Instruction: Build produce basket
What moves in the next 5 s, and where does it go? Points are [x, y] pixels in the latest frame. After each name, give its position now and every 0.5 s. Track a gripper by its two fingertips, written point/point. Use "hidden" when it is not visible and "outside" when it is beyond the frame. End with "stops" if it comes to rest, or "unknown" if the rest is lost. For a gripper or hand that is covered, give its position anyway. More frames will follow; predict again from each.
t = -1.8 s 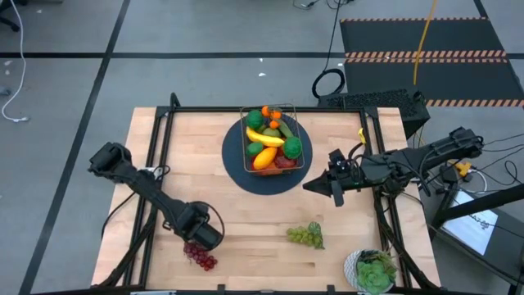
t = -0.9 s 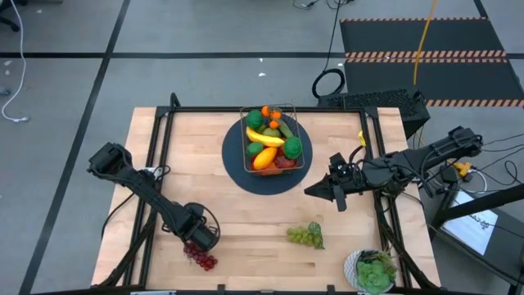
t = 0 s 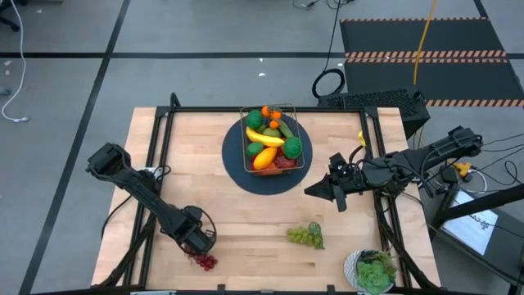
red grape bunch: [199, 254] [195, 214] [196, 174] [197, 142] [193, 136] [199, 135] [202, 136] [217, 138] [240, 141] [260, 144] [268, 145]
robot's left gripper: [191, 237]/[191, 237] [197, 213]/[197, 213] [199, 166]/[199, 166] [189, 120]/[189, 120] [183, 114]/[183, 114] [199, 122]/[199, 123] [206, 127]/[206, 127] [207, 126]/[207, 126] [236, 132]/[236, 132] [269, 128]/[269, 129] [277, 137]/[277, 137]
robot's right gripper: [305, 191]/[305, 191] [305, 190]/[305, 190] [304, 184]/[304, 184] [302, 177]/[302, 177] [301, 175]/[301, 175] [301, 175]/[301, 175] [301, 175]/[301, 175] [301, 175]/[301, 175] [301, 175]/[301, 175] [303, 180]/[303, 180] [309, 183]/[309, 183]

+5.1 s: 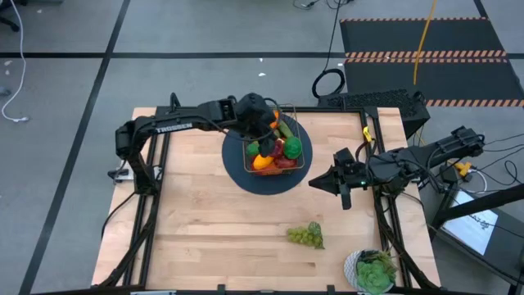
green grape bunch: [306, 235] [306, 235] [306, 235] [306, 235] [306, 235] [306, 235] [308, 234] [308, 221] [303, 199] [308, 179] [314, 159]
robot's left gripper: [277, 138]/[277, 138] [263, 123]/[269, 128] [241, 131]/[249, 137] [237, 158]/[242, 164] [236, 163]/[241, 169] [237, 161]/[241, 167] [237, 160]/[242, 166] [240, 159]/[245, 166] stops
robot's right gripper: [309, 183]/[309, 183] [314, 199]/[314, 197] [312, 231]/[315, 224] [316, 235]/[322, 225] [314, 238]/[316, 228] [312, 235]/[312, 230] [311, 231]/[311, 231] [307, 221]/[307, 221] [307, 182]/[307, 182] [321, 143]/[321, 143] [320, 143]/[320, 143]

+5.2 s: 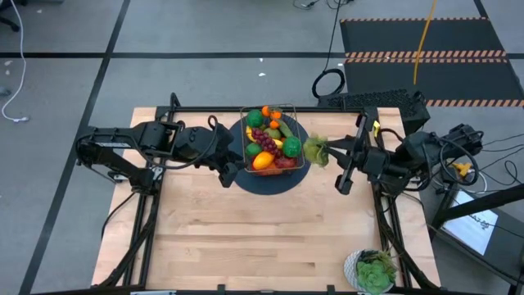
green grape bunch: [316, 151] [314, 155] [306, 140] [298, 126] [293, 120] [291, 120] [283, 126] stops
robot's right gripper: [318, 144]/[318, 144] [318, 144]/[318, 144] [315, 143]/[315, 143] [298, 120]/[298, 120] [289, 112]/[289, 112] [289, 110]/[289, 110] [285, 115]/[285, 115] [283, 115]/[284, 114] [283, 114]/[288, 107] [288, 104]/[295, 95] [295, 133]/[298, 128]

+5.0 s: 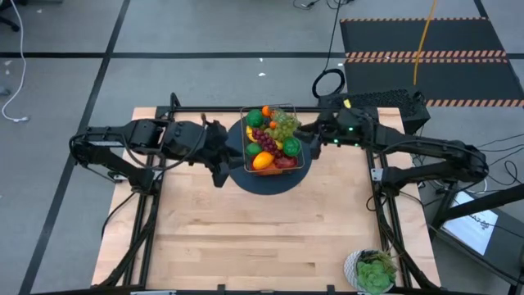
robot's left gripper: [243, 155]/[246, 163] [248, 149]/[251, 156] [247, 149]/[250, 155] [231, 145]/[231, 146] [226, 173]/[226, 174] [231, 188]/[231, 189] [219, 182]/[219, 182] [214, 181]/[214, 181] stops
robot's right gripper: [295, 133]/[298, 128] [289, 123]/[289, 122] [297, 110]/[297, 110] [314, 148]/[314, 148] [315, 174]/[315, 174] [315, 187]/[315, 187] [322, 186]/[322, 186] [326, 182]/[326, 182] [331, 173]/[331, 173] [328, 175]/[328, 175] [328, 170]/[328, 170]

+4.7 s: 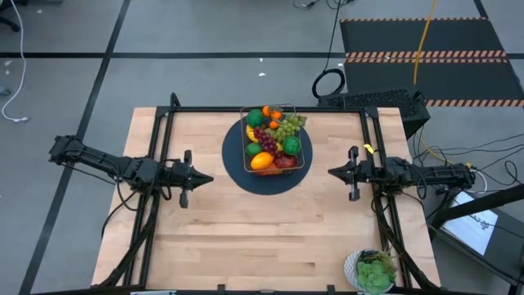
robot's left gripper: [214, 180]/[214, 180] [214, 180]/[214, 180] [211, 180]/[211, 180] [208, 181]/[208, 181] [205, 174]/[205, 174] stops

